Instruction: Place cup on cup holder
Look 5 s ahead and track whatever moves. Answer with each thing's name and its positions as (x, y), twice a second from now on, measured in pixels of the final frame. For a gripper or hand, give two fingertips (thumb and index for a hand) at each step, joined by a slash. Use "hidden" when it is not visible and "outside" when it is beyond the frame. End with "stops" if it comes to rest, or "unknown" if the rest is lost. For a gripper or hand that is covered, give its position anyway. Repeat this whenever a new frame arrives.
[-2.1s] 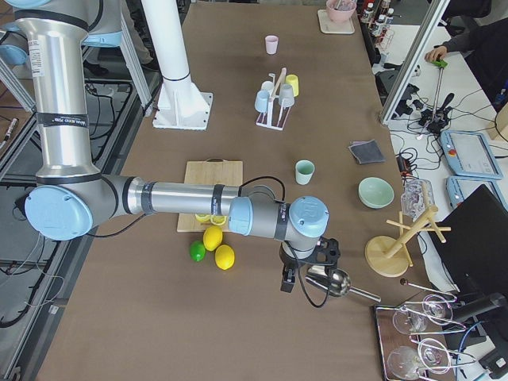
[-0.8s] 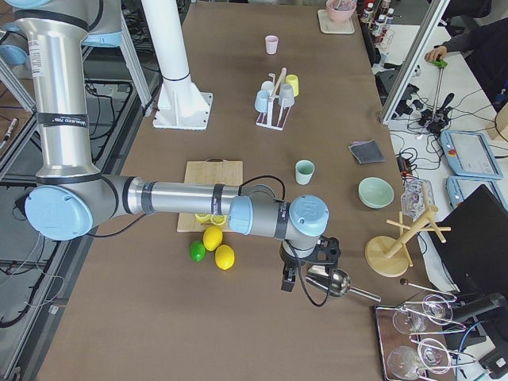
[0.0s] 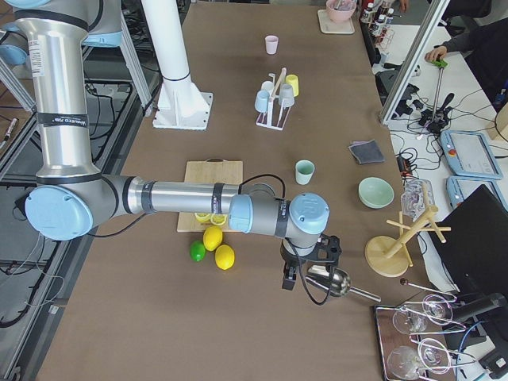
human hand: (438, 60)/(430, 61) (444, 57)/(441, 60) (449, 55)/(451, 58) (453, 52)/(460, 57) outside outside outside outside outside outside outside
robot's left gripper: outside outside outside outside outside outside outside outside outside/(285, 8) (292, 14)/(286, 24) (293, 22)/(287, 32)
robot's right gripper: (291, 254)/(287, 283) (291, 254)/(287, 282) (291, 254)/(287, 283) (293, 252)/(289, 281) (298, 234)/(296, 261) (297, 203)/(298, 227) (290, 172)/(292, 193) (287, 150)/(292, 169) (304, 147)/(310, 165) (325, 143)/(334, 159) (330, 146)/(341, 161)

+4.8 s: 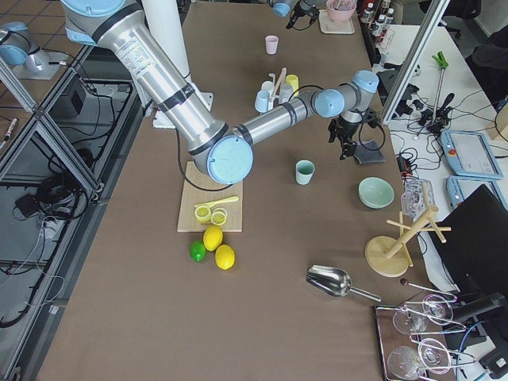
mint green cup: (304, 172) (304, 172) (304, 172) (304, 172) (304, 172) (304, 172) (304, 172) (307, 169) (317, 158) (326, 146) (342, 130)
robot's left gripper: (293, 18)/(286, 28) (290, 30)/(284, 40) (283, 42)/(277, 51) (282, 44)/(273, 51) (280, 45)/(271, 52) (280, 44)/(270, 51) (280, 41)/(269, 48) (278, 40)/(268, 46) (277, 39)/(266, 45) (275, 38)/(264, 44) (273, 37)/(263, 43)
robot's right gripper: (330, 143)/(341, 159) (327, 150)/(339, 164) (323, 156)/(334, 170) (317, 161)/(327, 176) (311, 164)/(321, 179) (303, 166)/(312, 181) (299, 170)/(308, 184) (299, 171)/(308, 184) (302, 168)/(309, 179) (318, 149)/(325, 160) (341, 128)/(351, 137)

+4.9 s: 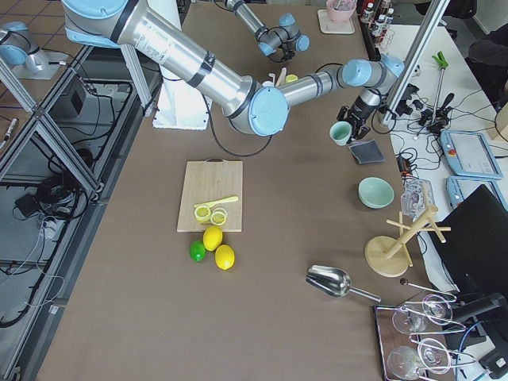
mint green cup: (341, 133) (349, 118) (340, 105) (328, 93) (316, 82) (308, 80) (300, 79) (296, 81) (294, 84) (289, 89) (287, 97)
pink cup: hidden hidden hidden hidden (277, 49) (273, 47) (269, 46) (271, 49) (277, 56) (278, 60) (277, 61)
robot's left gripper: (274, 37)/(263, 43) (271, 37)/(262, 42) (272, 36)/(264, 41) (274, 45)/(266, 50) (278, 52)/(269, 54) (277, 50)/(266, 52) (272, 52)/(260, 54) (278, 51)/(268, 55) (284, 61)/(275, 65) stops
robot's right gripper: (337, 133)/(347, 143) (349, 115)/(360, 125) (351, 102)/(362, 112) (341, 89)/(352, 99) (320, 76)/(332, 85) (304, 71)/(315, 79) (298, 69)/(309, 78) (293, 71)/(304, 80) (291, 76)/(302, 84) (286, 78)/(297, 87) (286, 78)/(302, 90)

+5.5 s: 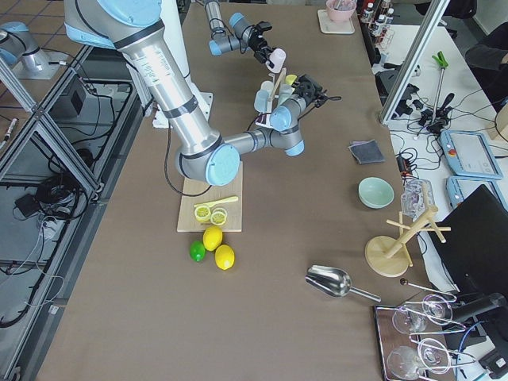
pink cup: (276, 60) (275, 63) (273, 66) (272, 69) (270, 75) (269, 79) stops
robot's left gripper: (282, 65)/(274, 68) (282, 69)/(273, 73) (280, 72)/(271, 76) (279, 72)/(269, 76) (278, 73)/(266, 77) (268, 71)/(256, 75) (269, 52)/(258, 57) (282, 23)/(277, 31) (283, 10)/(283, 18) (282, 6)/(283, 13) (281, 3)/(284, 10)
robot's right gripper: (309, 77)/(325, 90) (343, 87)/(357, 102) (342, 112)/(353, 127) (319, 138)/(328, 152) (305, 178)/(312, 193) (291, 227)/(294, 251) (285, 249)/(287, 277) (285, 247)/(286, 275) (284, 247)/(285, 275) (288, 244)/(289, 272) (288, 244)/(290, 273)

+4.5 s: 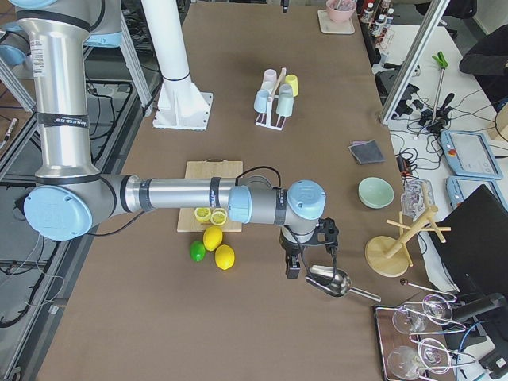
human hand: outside outside outside outside outside (497, 99)/(494, 106) (494, 91)/(494, 98) (491, 83)/(494, 91) outside outside outside

